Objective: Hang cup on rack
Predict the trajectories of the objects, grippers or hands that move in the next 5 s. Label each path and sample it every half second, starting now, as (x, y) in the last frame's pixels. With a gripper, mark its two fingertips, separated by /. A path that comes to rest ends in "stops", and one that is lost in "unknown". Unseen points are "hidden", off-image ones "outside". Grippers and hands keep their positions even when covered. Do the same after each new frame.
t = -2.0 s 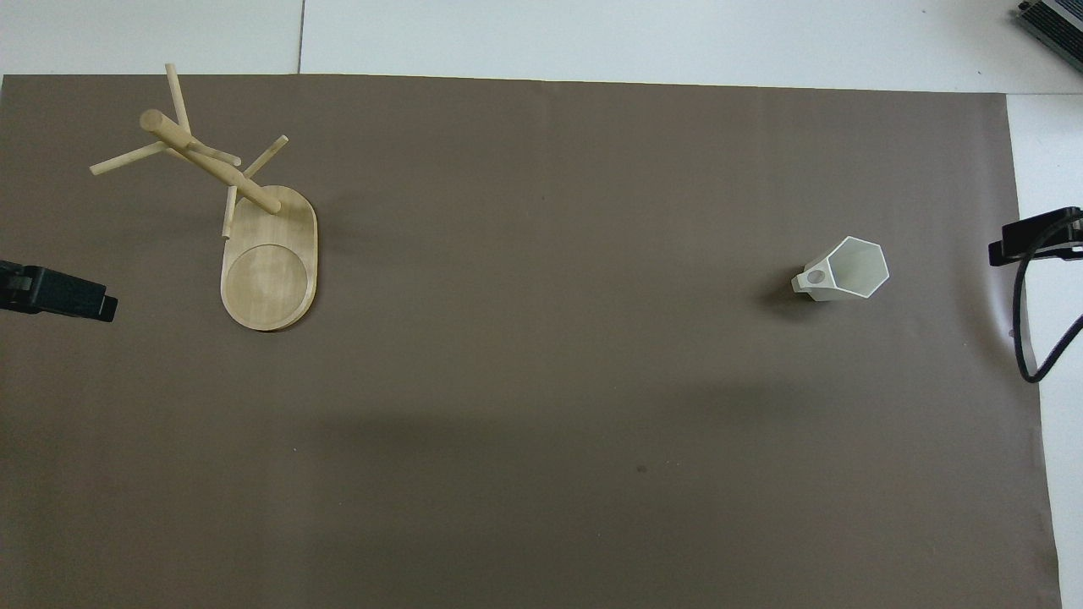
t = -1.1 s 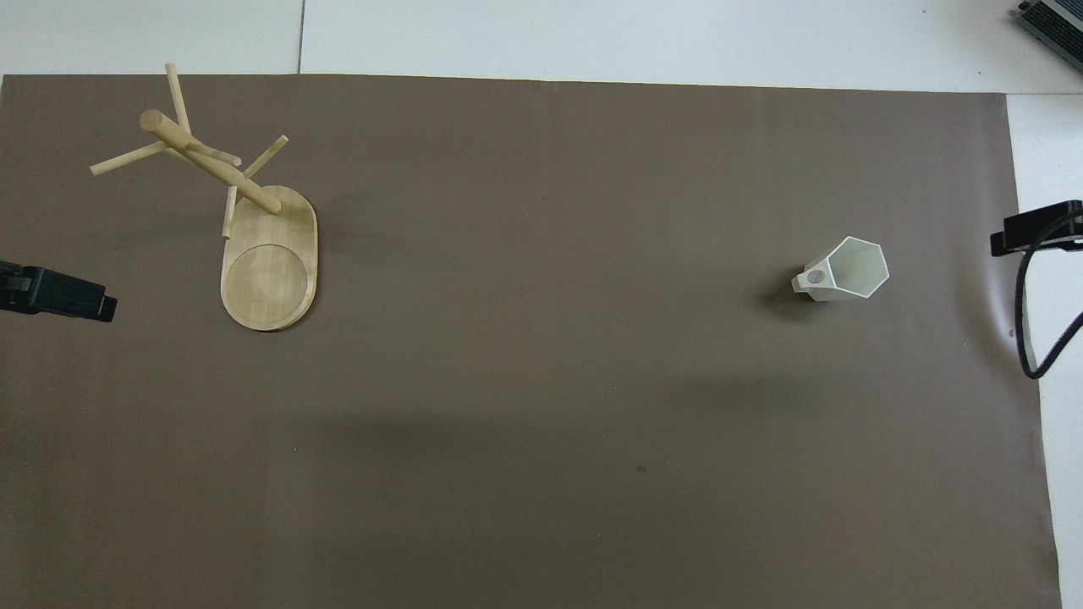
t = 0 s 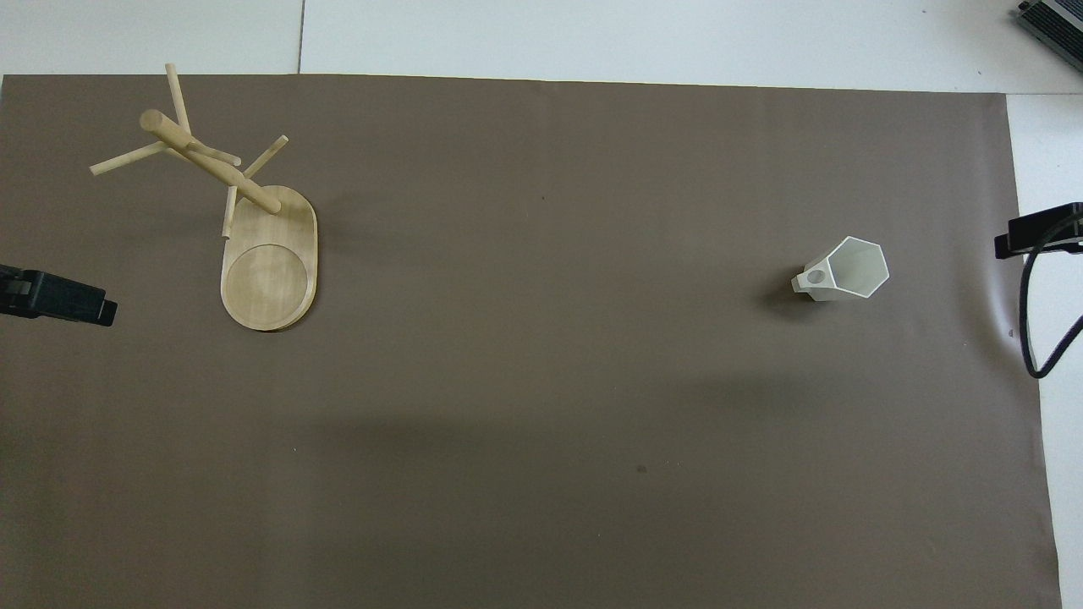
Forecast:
robot's right gripper: outside/(1003, 247) outside/(1006, 249) outside/(1008, 251) outside/(1006, 250) outside/(1005, 250) outside/(1004, 251) (1051, 249)/(969, 247) (964, 260)/(896, 257) (942, 262)/(878, 257) (919, 262)/(858, 254) (902, 264)/(847, 253)

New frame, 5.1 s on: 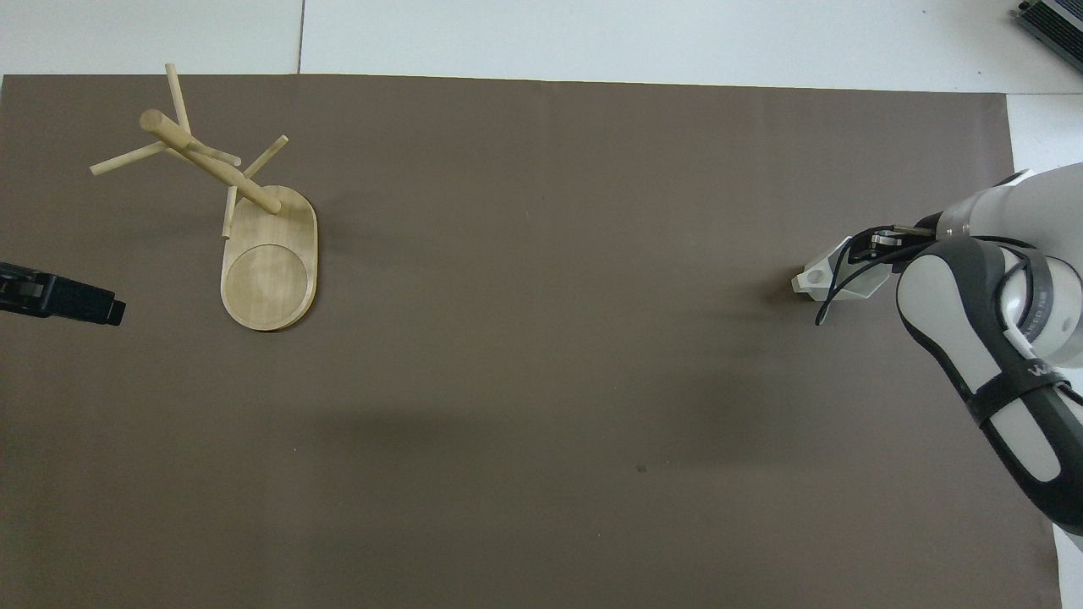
white hexagonal cup: (843, 272) (840, 269) (828, 260) (764, 237) (619, 195) (504, 236) (449, 240) (424, 243) (415, 245) (389, 244) (388, 246)
robot's left gripper: (109, 311)/(18, 295) (109, 313)/(18, 297) (109, 313)/(18, 297) (109, 313)/(18, 297) (109, 309)/(18, 293) (120, 299)/(38, 261) (170, 341)/(116, 273) (247, 378)/(217, 296) (324, 351)/(298, 265) (357, 352)/(329, 267) (352, 318)/(316, 232)
robot's right gripper: (893, 264)/(848, 255) (869, 261)/(862, 260) (864, 260)/(862, 259) (816, 228)/(813, 227) (665, 191)/(663, 190) (547, 235)/(545, 234) (494, 234)/(491, 233) (475, 242)/(473, 241) (473, 243)/(470, 242) (445, 242)/(443, 242) (442, 245)/(440, 244)

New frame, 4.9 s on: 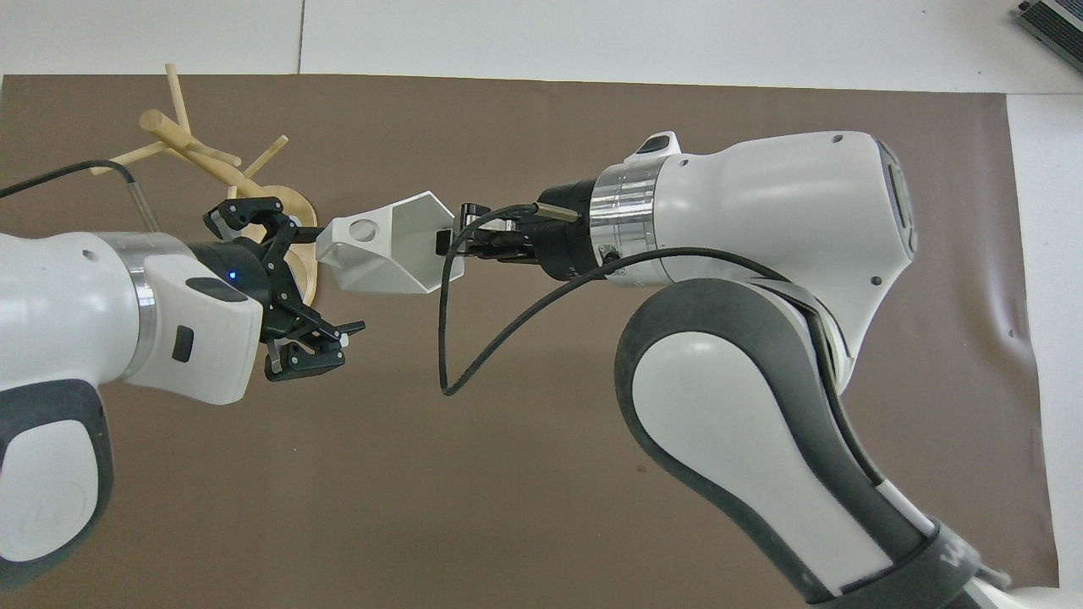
robot's left gripper: (352, 323)/(317, 237) (360, 310)/(323, 226) (381, 307)/(343, 223) (385, 307)/(347, 223) (392, 303)/(355, 220) (385, 300)/(348, 219) (364, 291)/(326, 214) (353, 286)/(319, 205) (362, 280)/(342, 195) (370, 281)/(354, 194) (378, 285)/(362, 198)

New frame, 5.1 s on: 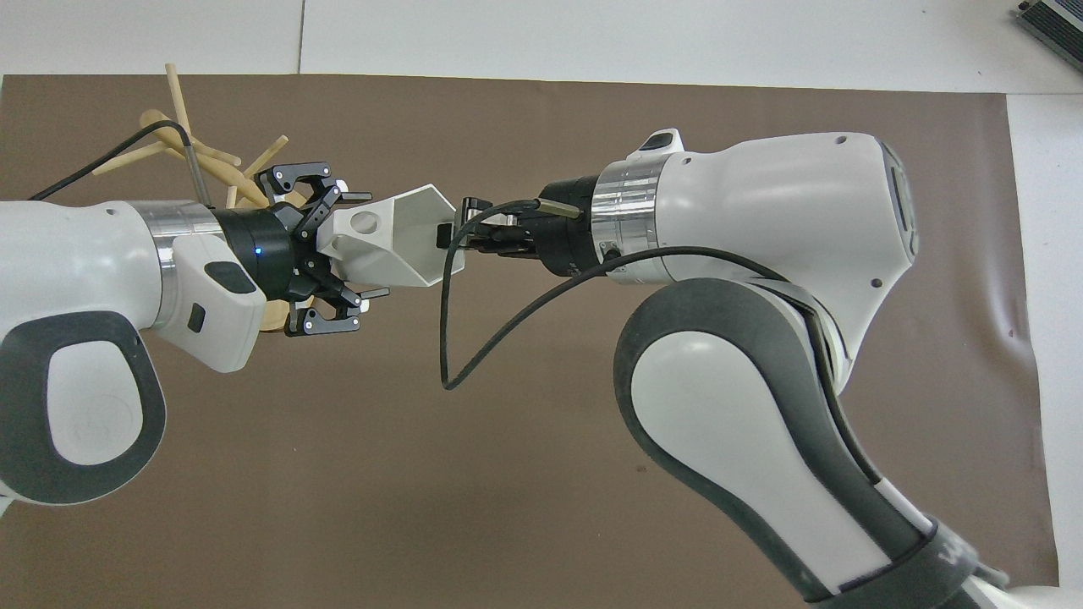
white hexagonal cup: (389, 239) (387, 243) (386, 244) (386, 244) (386, 244) (386, 245) (383, 247) (372, 244) (362, 242) (351, 248) (324, 249)
robot's left gripper: (379, 286)/(362, 199) (371, 291)/(354, 204) (359, 293)/(342, 205) (370, 301)/(353, 215) (381, 302)/(363, 215) (383, 290)/(369, 225) (384, 290)/(371, 229) (368, 289)/(355, 229) (364, 289)/(349, 230) (348, 298)/(331, 243) (316, 305)/(291, 257)
robot's right gripper: (444, 237)/(441, 236) (440, 242)/(437, 241) (440, 242)/(437, 241) (440, 242)/(437, 241) (440, 242)/(437, 241) (440, 242)/(437, 241) (440, 243)/(437, 243) (443, 246)/(429, 242) (458, 248)/(419, 238) (481, 250)/(412, 232) (534, 222)/(466, 211)

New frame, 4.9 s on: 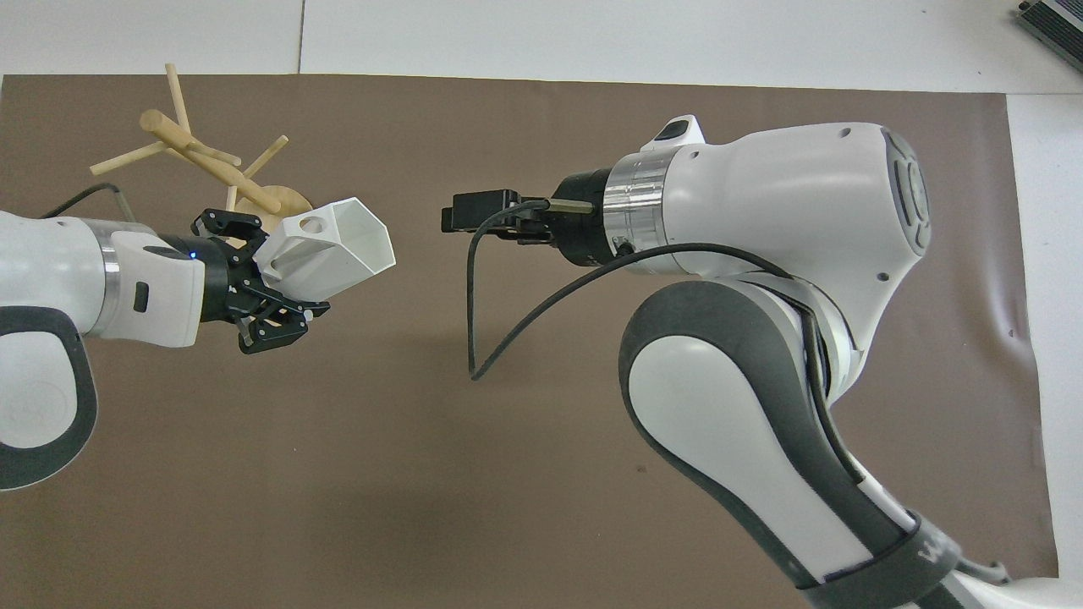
white hexagonal cup: (327, 250) (314, 246) (305, 241) (295, 224) (283, 201) (276, 189) (266, 183) (256, 178) (246, 167) (238, 168) (237, 175)
robot's left gripper: (320, 303)/(297, 254) (310, 304)/(279, 261) (305, 301)/(269, 267) (303, 280)/(265, 250) (293, 257)/(253, 231) (284, 248)/(242, 225) (275, 240)/(233, 219) (271, 238)/(227, 221) (263, 223)/(219, 209) (255, 223)/(211, 211) (255, 232)/(211, 223)
robot's right gripper: (514, 233)/(444, 221) (670, 194)/(602, 190) (823, 192)/(747, 199) (930, 226)/(848, 228) (1011, 253)/(925, 248) outside/(994, 283) outside/(1004, 285) (1070, 292)/(978, 278) (1071, 273)/(981, 260) stops

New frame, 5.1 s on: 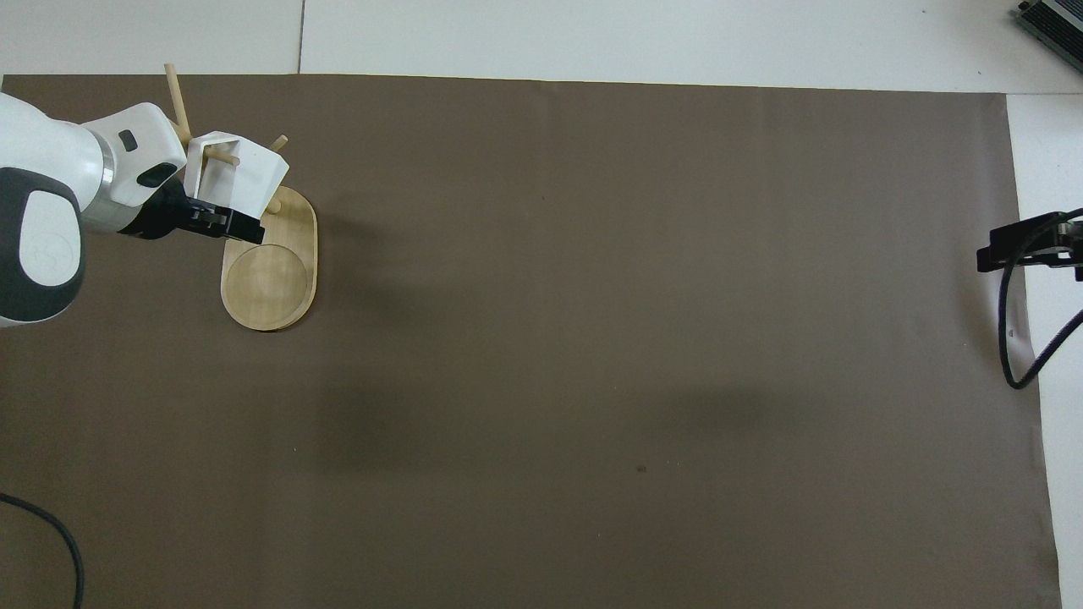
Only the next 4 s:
robot's left gripper: (255, 233)/(211, 224) (252, 234)/(208, 226) (253, 228)/(200, 218) (253, 227)/(190, 215) (226, 248)/(153, 227) (157, 288)/(74, 264) (121, 308)/(30, 282) (98, 318)/(2, 296) (98, 311)/outside
robot's right gripper: (1076, 270)/(985, 261) (1081, 268)/(989, 259) outside/(992, 260) outside/(997, 259) outside/(997, 259) outside/(1000, 259) outside/(1015, 252) outside/(1031, 241) outside/(1031, 240)

